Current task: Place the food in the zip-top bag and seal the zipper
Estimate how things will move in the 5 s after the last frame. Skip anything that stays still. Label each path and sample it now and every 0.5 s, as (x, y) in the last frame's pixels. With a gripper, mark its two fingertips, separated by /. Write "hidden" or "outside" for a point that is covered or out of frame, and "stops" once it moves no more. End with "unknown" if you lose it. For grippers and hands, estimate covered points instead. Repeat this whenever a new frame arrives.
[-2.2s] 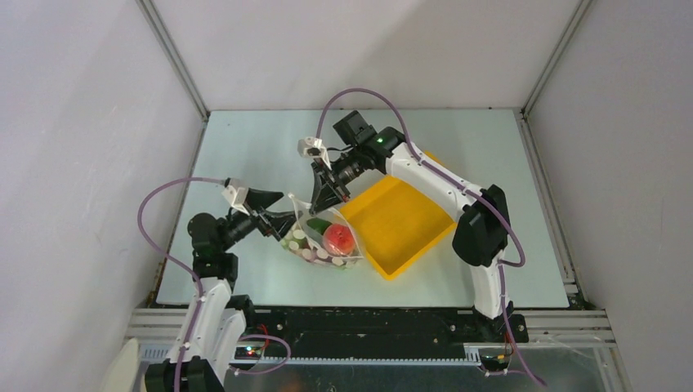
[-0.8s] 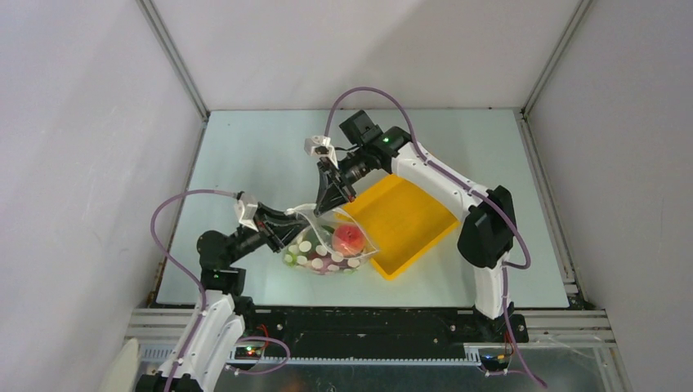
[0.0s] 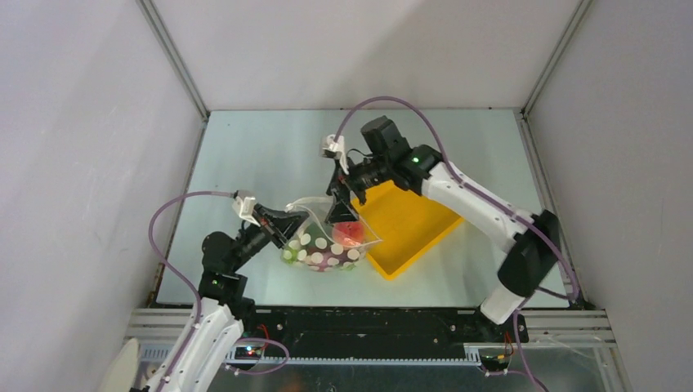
polka-dot zip-top bag: (326, 236) (314, 230) (315, 231) (316, 232) (313, 231) (316, 212) (320, 190) (322, 183) stops
red-orange round fruit: (348, 233) (336, 221) (334, 221) (332, 222) (331, 220) (332, 196) (334, 173) stops
left gripper: (306, 213)/(309, 217) (294, 210)/(295, 213) (294, 215)/(295, 219) (294, 219)/(295, 223) (290, 220)/(291, 223) (284, 208)/(285, 212) (284, 198)/(285, 201) (284, 195)/(291, 201) (282, 198)/(301, 208) (279, 195)/(301, 207) (284, 197)/(302, 203)
right gripper: (329, 222)/(357, 219) (360, 248)/(388, 256) (363, 235)/(389, 246) (362, 233)/(387, 243) (352, 214)/(360, 219) (345, 172)/(347, 175) (341, 150)/(343, 153) (341, 147)/(342, 150) (343, 154)/(344, 157) (346, 155)/(347, 158) (349, 153)/(350, 156)

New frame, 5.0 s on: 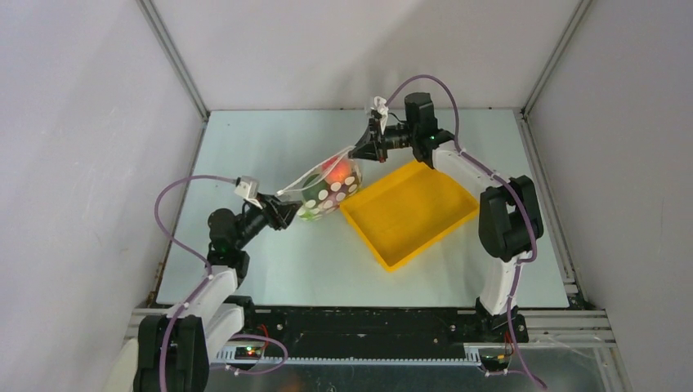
polka-dot zip-top bag: (325, 185) (326, 183) (323, 189) (321, 198) (318, 206) (317, 211) (316, 216) (315, 220) stops
red-orange round fruit: (337, 170) (338, 169) (333, 176) (328, 185) (322, 195) (323, 200) (325, 205) (327, 210) stops
left gripper: (284, 198)/(302, 204) (291, 190)/(299, 194) (297, 192)/(299, 195) (302, 199)/(304, 202) (306, 207)/(308, 210) (305, 209)/(307, 213) (303, 212)/(306, 215) (302, 215)/(304, 218) stops
right gripper: (349, 153)/(350, 156) (350, 153)/(351, 156) (344, 166)/(350, 170) (333, 190)/(350, 193) (323, 213)/(349, 217) (312, 214)/(334, 217) (302, 214)/(318, 216) (292, 213)/(304, 216) (291, 215)/(302, 217) stops

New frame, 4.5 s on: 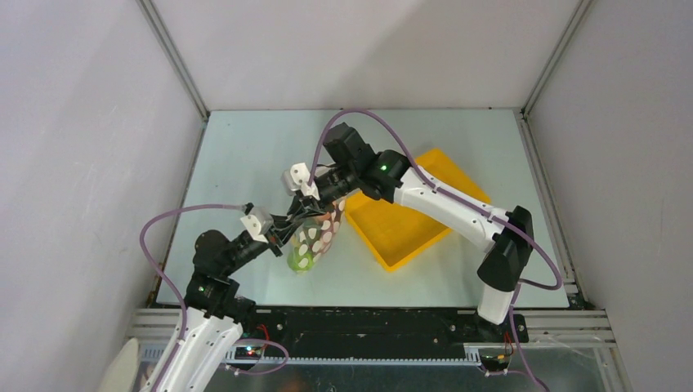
polka-dot zip-top bag: (313, 220) (313, 221) (313, 221) (314, 220) (313, 224) (314, 229) (309, 229) (304, 224) (300, 219) (300, 217) (297, 211)
red-orange round fruit: (326, 210) (326, 212) (326, 210) (325, 210) (324, 214) (325, 215) (322, 213) (318, 210) (314, 208) (315, 207) (311, 203)
left gripper: (300, 218)/(302, 221) (299, 219)/(301, 222) (298, 217)/(300, 220) (299, 217)/(301, 220) (301, 219)/(303, 222) (301, 219)/(303, 222) (290, 211)/(292, 214) (278, 202)/(281, 204) (269, 197)/(272, 199) (267, 193)/(271, 195) (262, 189)/(266, 190)
right gripper: (290, 215)/(300, 218) (289, 218)/(297, 220) (291, 215)/(297, 217) (294, 210)/(300, 213) (296, 211)/(300, 213) (308, 208)/(312, 211) (320, 200)/(325, 202) (328, 194)/(332, 196) (341, 190)/(345, 192) (351, 189)/(354, 193) (359, 180)/(376, 196)

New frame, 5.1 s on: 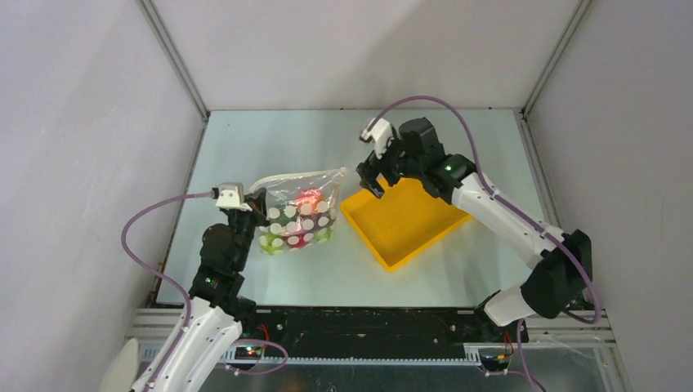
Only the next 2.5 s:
polka-dot zip-top bag: (297, 210) (292, 195) (275, 167) (255, 170) stops
red-orange round fruit: (311, 203) (305, 190) (285, 160) (267, 153) stops
left gripper: (261, 188)/(265, 189) (259, 166)/(263, 166) (249, 130)/(254, 130) (222, 130)/(258, 130) (207, 139)/(255, 123) (234, 170)/(267, 175)
right gripper: (361, 178)/(380, 197) (424, 182)/(447, 183) (448, 186)/(469, 192) (451, 184)/(472, 192) (461, 186)/(482, 198) (468, 207)/(488, 221)

